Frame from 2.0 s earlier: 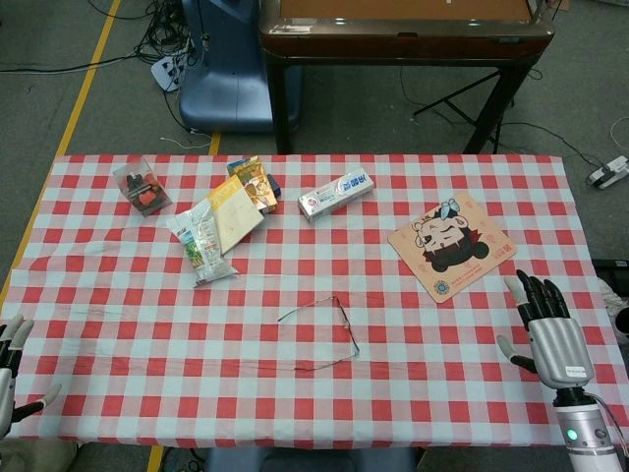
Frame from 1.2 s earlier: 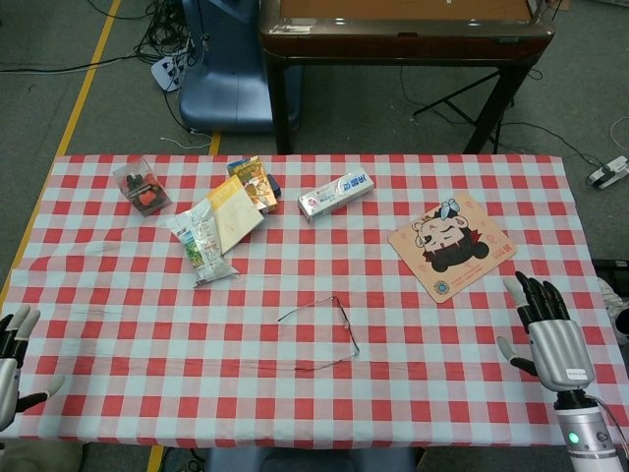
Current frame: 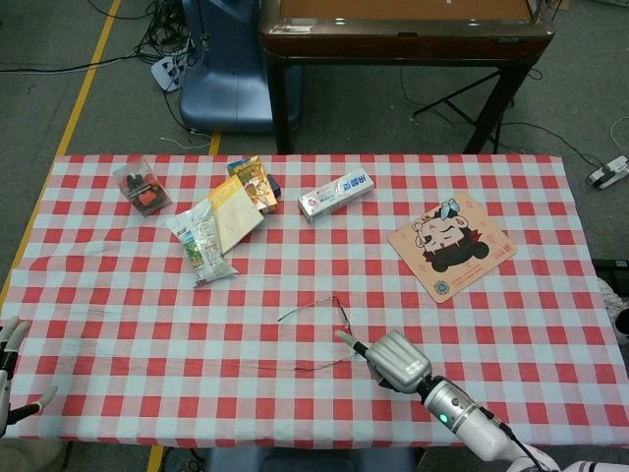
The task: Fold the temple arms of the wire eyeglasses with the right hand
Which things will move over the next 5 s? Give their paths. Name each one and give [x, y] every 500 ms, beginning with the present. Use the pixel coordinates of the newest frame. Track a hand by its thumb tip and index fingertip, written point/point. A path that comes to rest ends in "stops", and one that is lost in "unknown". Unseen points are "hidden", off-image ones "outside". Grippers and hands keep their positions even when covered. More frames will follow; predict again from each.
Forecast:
wire eyeglasses: [325, 333] [325, 333] [327, 331] [348, 329] [360, 320] [345, 301] [317, 294] [304, 311] [306, 319] [327, 305] [335, 297]
left robot hand: [56, 387]/[28, 322] [57, 388]/[30, 324] [54, 390]/[27, 326] [53, 390]/[24, 327] [49, 392]/[20, 328] [42, 394]/[12, 330] [37, 397]/[5, 333] stops
right robot hand: [369, 363]/[336, 332] [367, 371]/[336, 342] [372, 361]/[346, 329] [386, 343]/[364, 313] [381, 324]/[361, 296] [351, 317]/[330, 290] [328, 330]/[303, 305] [334, 343]/[308, 320] [347, 334]/[323, 310] [355, 309]/[333, 283] [355, 314]/[331, 287]

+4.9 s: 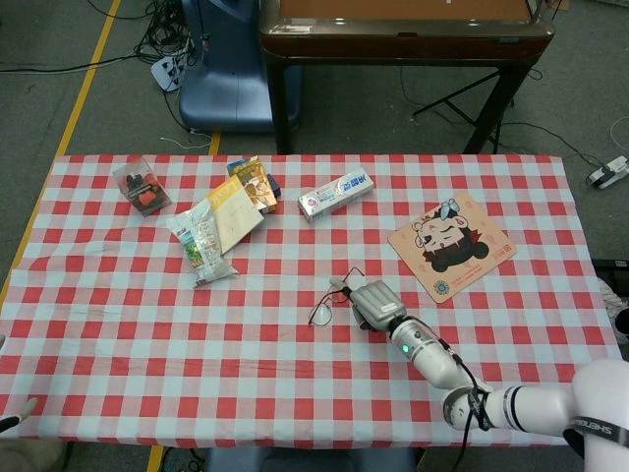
right robot hand: [354, 308]/[330, 280] [361, 340]/[333, 314] [347, 336]/[319, 307] [343, 328]/[316, 303] [343, 326]/[320, 301] [370, 314]/[341, 279] [393, 299]/[371, 265] [387, 289]/[365, 257] [367, 299]/[342, 268] [357, 311]/[333, 284] [350, 320]/[327, 295]

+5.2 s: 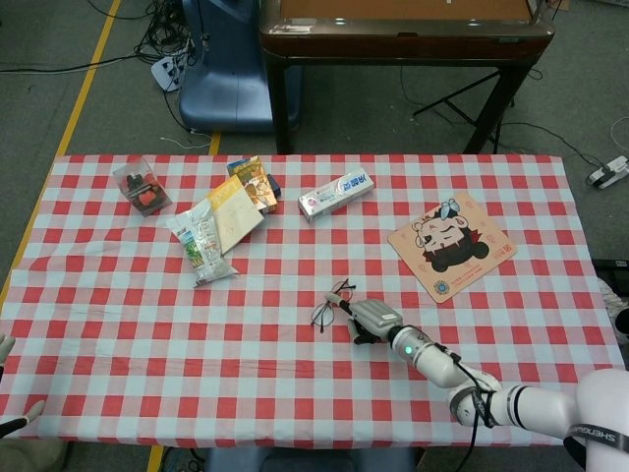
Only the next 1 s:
left robot hand: [43, 401]/[14, 338] [44, 398]/[14, 335] [55, 392]/[27, 329]
right robot hand: [349, 321]/[326, 295] [375, 307]/[352, 276] [451, 310]/[438, 268]

